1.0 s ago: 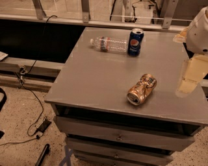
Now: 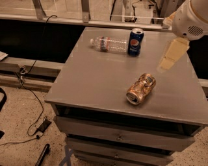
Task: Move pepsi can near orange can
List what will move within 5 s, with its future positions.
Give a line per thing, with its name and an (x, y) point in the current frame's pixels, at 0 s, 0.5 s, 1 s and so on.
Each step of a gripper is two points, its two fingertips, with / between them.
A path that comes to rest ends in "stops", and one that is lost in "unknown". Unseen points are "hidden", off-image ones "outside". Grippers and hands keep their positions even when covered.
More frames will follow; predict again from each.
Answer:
blue pepsi can: (135, 42) (135, 42) (135, 42) (135, 42) (135, 42) (135, 42) (135, 42) (133, 43) (134, 41) (143, 39) (151, 43)
robot gripper: (161, 70)/(164, 24) (148, 57)/(159, 16) (137, 51)/(157, 15) (135, 45)/(161, 17) (132, 44)/(160, 20) (128, 44)/(155, 23) (127, 44)/(147, 28) (127, 41)/(135, 30) (129, 38)/(134, 29) (138, 36)/(142, 26) (146, 41)/(149, 29)

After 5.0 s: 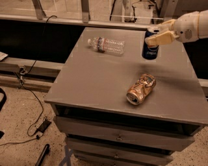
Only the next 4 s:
blue pepsi can: (151, 43) (140, 55) (132, 61) (131, 61) (131, 61) (131, 62) (131, 63) (132, 65) (132, 65)
robot gripper: (146, 41)/(149, 29) (135, 54)/(137, 41) (128, 61)/(131, 46) (127, 61)/(129, 46) (126, 61)/(128, 46) (126, 61)/(128, 44) (129, 62)/(132, 37) (132, 62)/(136, 31) (136, 50)/(142, 16)

